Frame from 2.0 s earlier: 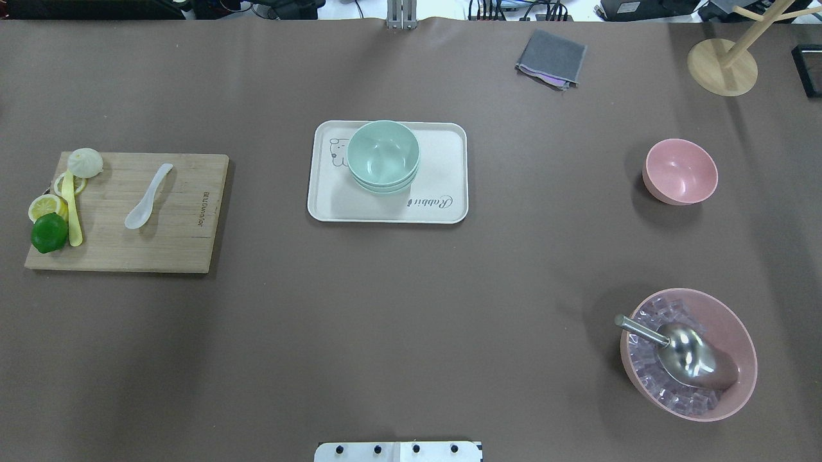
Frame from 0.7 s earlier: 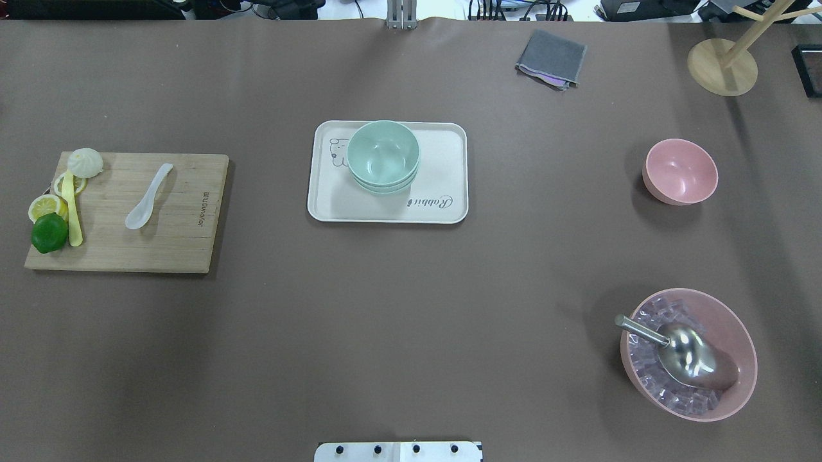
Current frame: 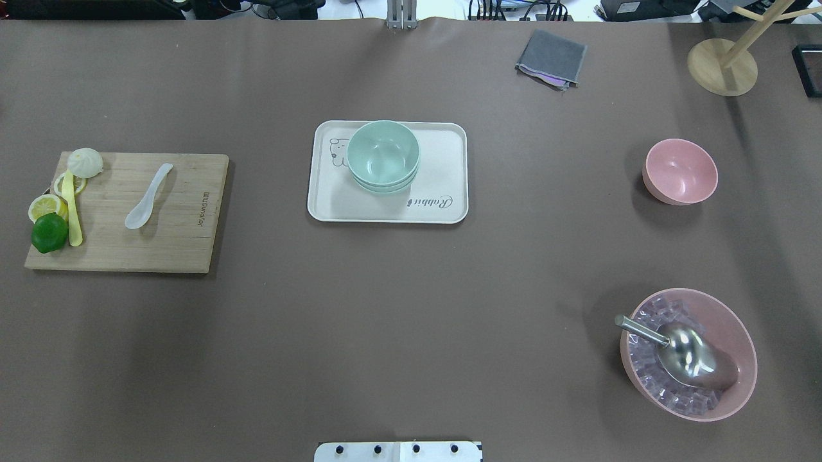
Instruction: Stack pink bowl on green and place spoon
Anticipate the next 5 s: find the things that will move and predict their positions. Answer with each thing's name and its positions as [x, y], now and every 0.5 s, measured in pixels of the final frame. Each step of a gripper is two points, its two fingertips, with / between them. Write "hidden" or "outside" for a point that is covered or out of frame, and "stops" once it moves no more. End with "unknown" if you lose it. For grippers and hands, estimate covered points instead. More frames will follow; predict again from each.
small pink bowl: [679, 172] [679, 172] [679, 172] [679, 172] [679, 172] [679, 172] [678, 171] [665, 167] [616, 126] [516, 105] [428, 115]
robot's right gripper: outside outside outside [770, 175]/[815, 171] [718, 169]/[754, 169] [701, 174]/[729, 174] [701, 179]/[723, 180] [700, 174]/[702, 174] [644, 124]/[646, 124] [554, 105]/[556, 105] [455, 123]/[457, 123]

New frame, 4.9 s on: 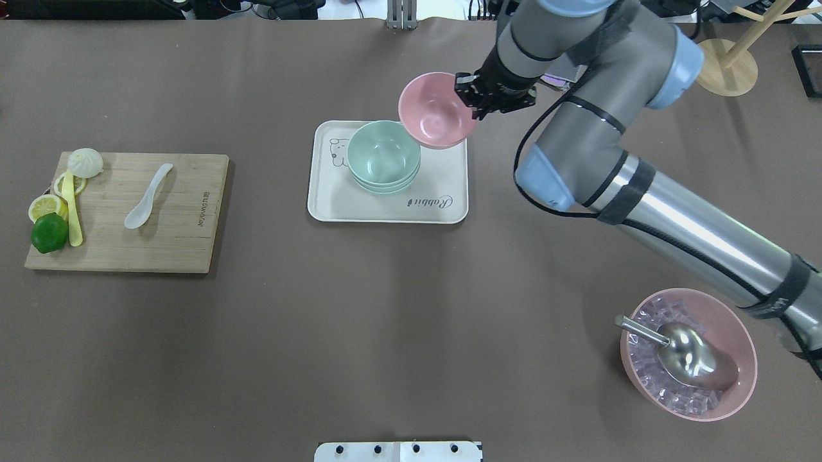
small pink bowl: [438, 110] [396, 131] [379, 144] stops
robot's left gripper: outside outside outside outside outside outside outside outside outside/[41, 147] [92, 159]/[138, 164] [130, 166]/[171, 172]
robot's right gripper: [476, 116]/[478, 116] [418, 141]/[420, 141] [415, 148]/[417, 149] [413, 157]/[415, 158] [415, 156]/[417, 156] [417, 155]/[419, 155] [410, 149]/[429, 152] [438, 135]/[483, 136] [524, 107]/[571, 102] [641, 83]/[691, 75] [763, 100]/[817, 90]

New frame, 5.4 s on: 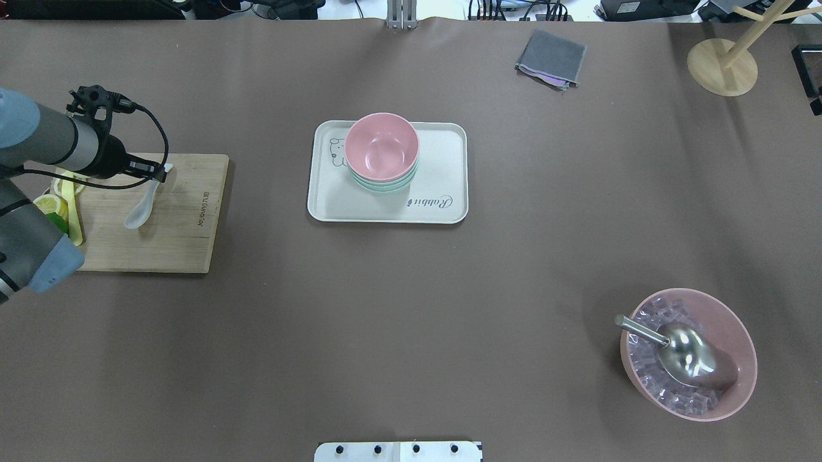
white soup spoon: [146, 200] [147, 201] [147, 201] [158, 196] [209, 179] [293, 161] [344, 161] [393, 161] [389, 151] [386, 141] [383, 137]
robot's left gripper: [145, 172]/[168, 178] [153, 178]/[166, 181] [158, 181]/[167, 183] [164, 179]/[171, 181] [212, 151]/[220, 152] [312, 135]/[321, 134] [378, 130]/[386, 129] [391, 142]/[399, 141] [393, 137]/[401, 136] [387, 118]/[396, 117] [380, 118]/[388, 116]
robot's right gripper: [814, 110]/outside [821, 118]/outside [821, 119]/outside outside outside outside outside stops

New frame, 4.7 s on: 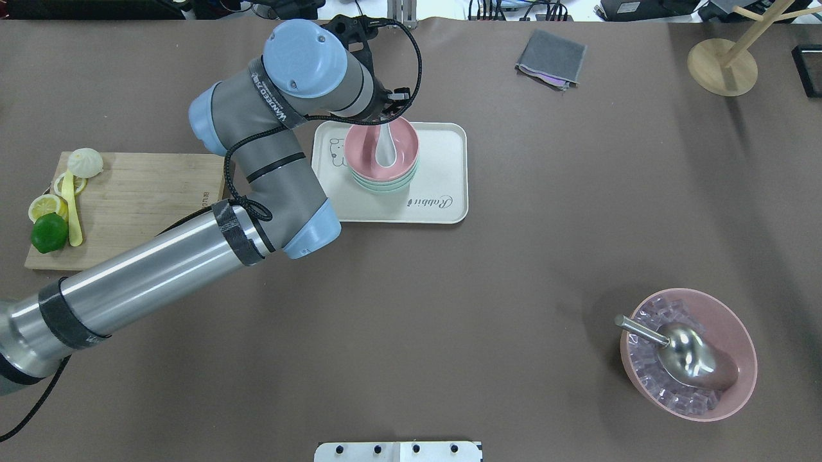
robot's left gripper: [382, 116]/[391, 115] [380, 119]/[388, 118] [369, 118]/[402, 113] [320, 99]/[368, 97] [152, 65]/[201, 79] outside outside outside outside outside outside

